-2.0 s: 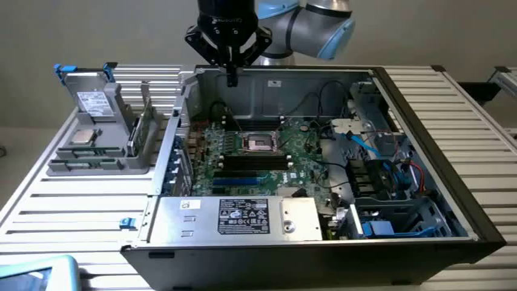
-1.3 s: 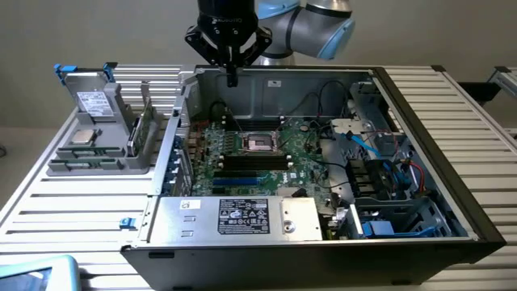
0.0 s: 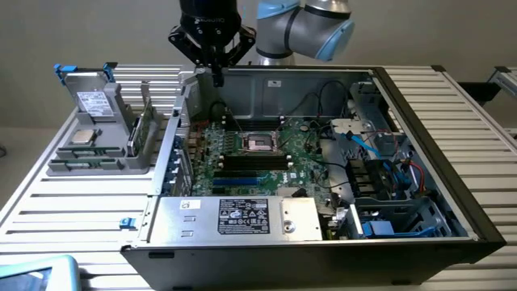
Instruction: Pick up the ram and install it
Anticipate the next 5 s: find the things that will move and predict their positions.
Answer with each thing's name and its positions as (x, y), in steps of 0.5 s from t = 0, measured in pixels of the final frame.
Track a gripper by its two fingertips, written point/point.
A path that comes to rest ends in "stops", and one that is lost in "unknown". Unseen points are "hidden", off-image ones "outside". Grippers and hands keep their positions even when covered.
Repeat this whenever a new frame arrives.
gripper: (219, 83)/(219, 83) (206, 83)/(205, 83) (193, 83)/(192, 83) (179, 83)/(179, 83) (166, 83)/(165, 83) (152, 83)/(152, 83) (139, 83)/(138, 83) (125, 83)/(125, 83) (111, 83)/(111, 83) (98, 83)/(97, 83) (84, 84)/(83, 84)

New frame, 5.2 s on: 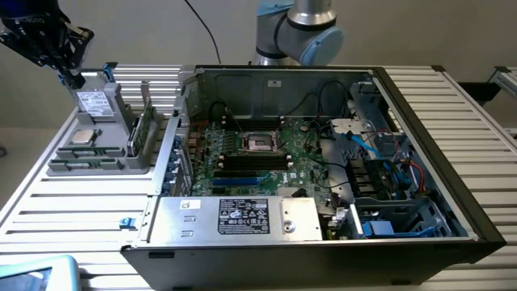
gripper: (79, 84)/(78, 84) (66, 86)/(65, 86) (57, 86)/(57, 86) (52, 83)/(52, 83) stops

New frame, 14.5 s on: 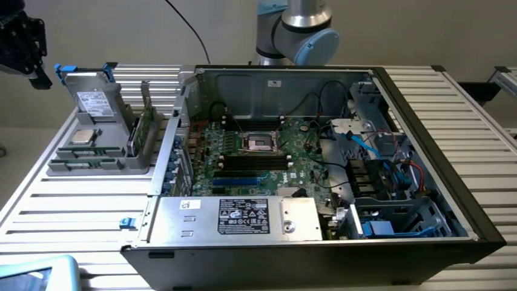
gripper: (44, 86)/(43, 86) (45, 84)/(42, 88) (48, 82)/(40, 91) (57, 84)/(48, 95) (60, 88)/(51, 100) (63, 93)/(54, 104) (66, 97)/(57, 108) (68, 99)/(60, 111) (68, 100)/(60, 112) (70, 103)/(63, 115) (73, 107)/(65, 119)

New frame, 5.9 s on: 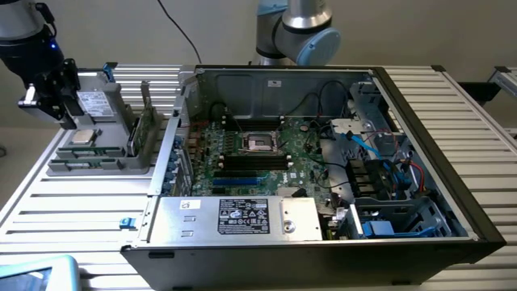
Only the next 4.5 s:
gripper: (77, 115)/(70, 127) (80, 119)/(73, 131) (82, 122)/(75, 134) (83, 125)/(76, 137) (83, 127)/(76, 139) (85, 131)/(78, 143) (87, 134)/(80, 146) (89, 138)/(82, 150) (90, 143)/(83, 155) (91, 146)/(84, 159)

